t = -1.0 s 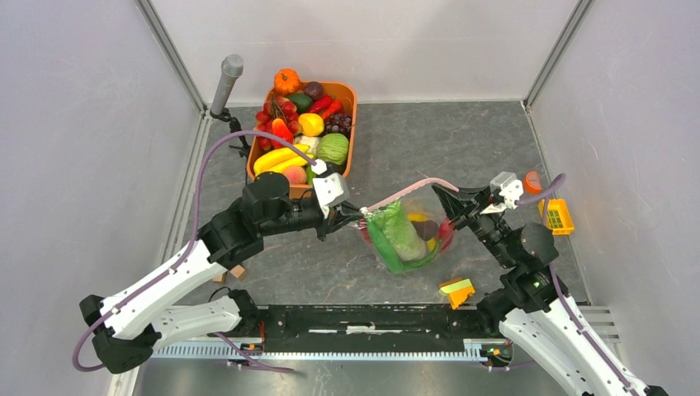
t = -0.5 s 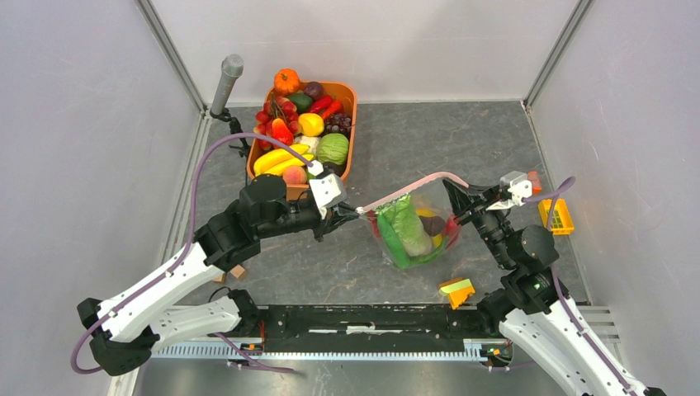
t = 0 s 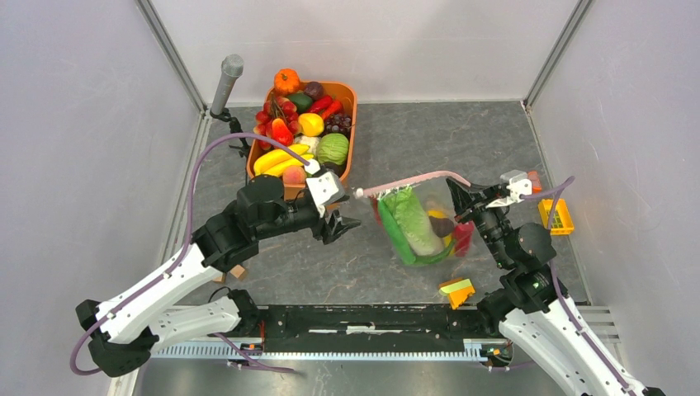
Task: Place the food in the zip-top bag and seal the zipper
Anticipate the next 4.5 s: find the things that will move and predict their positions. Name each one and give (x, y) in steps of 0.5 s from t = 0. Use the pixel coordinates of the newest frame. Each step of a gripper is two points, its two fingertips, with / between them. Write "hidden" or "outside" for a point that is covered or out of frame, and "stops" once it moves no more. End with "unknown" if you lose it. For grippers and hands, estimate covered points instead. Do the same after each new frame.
clear zip-top bag with pink zipper: (421, 220) (430, 213) (423, 210) (404, 246) (399, 255) (394, 259) (395, 257) (395, 257) (389, 251) (390, 248)
green napa cabbage: (412, 222) (418, 205) (405, 190) (397, 226) (396, 235) (385, 246) (387, 245) (387, 245) (383, 237) (387, 234)
long green vegetable: (395, 235) (401, 208) (398, 186) (383, 213) (380, 220) (385, 228) (385, 227) (385, 226) (377, 219) (378, 217)
yellow banana: (442, 226) (450, 240) (451, 234) (435, 247) (431, 251) (428, 255) (430, 256) (428, 254) (422, 244) (424, 240)
red chili pepper: (463, 236) (455, 252) (446, 248) (435, 265) (432, 269) (435, 272) (433, 272) (431, 273) (427, 262) (427, 259)
dark purple fruit: (442, 226) (441, 228) (429, 228) (399, 257) (392, 265) (397, 273) (397, 272) (397, 271) (393, 266) (392, 265)
robot's left gripper: (350, 198)/(360, 220) (333, 184)/(355, 213) (314, 175)/(341, 200) (315, 173)/(343, 197) (322, 178)/(348, 201) (312, 183)/(340, 202) (311, 183)/(339, 201) (316, 185)/(345, 203) (308, 187)/(338, 201) (260, 170)/(293, 168)
robot's right gripper: (449, 176)/(449, 176) (449, 135)/(449, 135) (406, 199)/(407, 197) (400, 216)/(411, 199) (387, 207)/(407, 196) (371, 241)/(386, 219) (405, 236)/(431, 228) (412, 243)/(441, 243) (402, 209)/(432, 199) (455, 190)/(489, 189)

